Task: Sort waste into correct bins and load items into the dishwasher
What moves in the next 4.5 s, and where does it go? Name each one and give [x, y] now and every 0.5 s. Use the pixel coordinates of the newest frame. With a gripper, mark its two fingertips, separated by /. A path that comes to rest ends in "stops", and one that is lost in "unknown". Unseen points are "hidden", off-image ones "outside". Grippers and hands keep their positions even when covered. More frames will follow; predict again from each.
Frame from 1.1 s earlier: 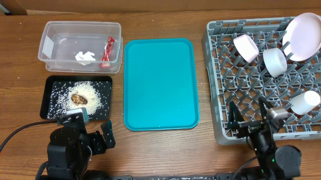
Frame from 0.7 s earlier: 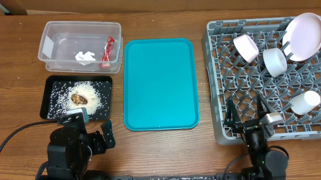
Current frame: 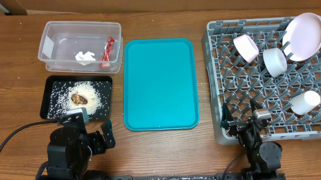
robot's left gripper: [81, 128]/[110, 122] [81, 128]/[110, 122] [81, 128]/[110, 122] [85, 127]/[113, 121] [90, 107]/[115, 105] [93, 105]/[120, 107] stops

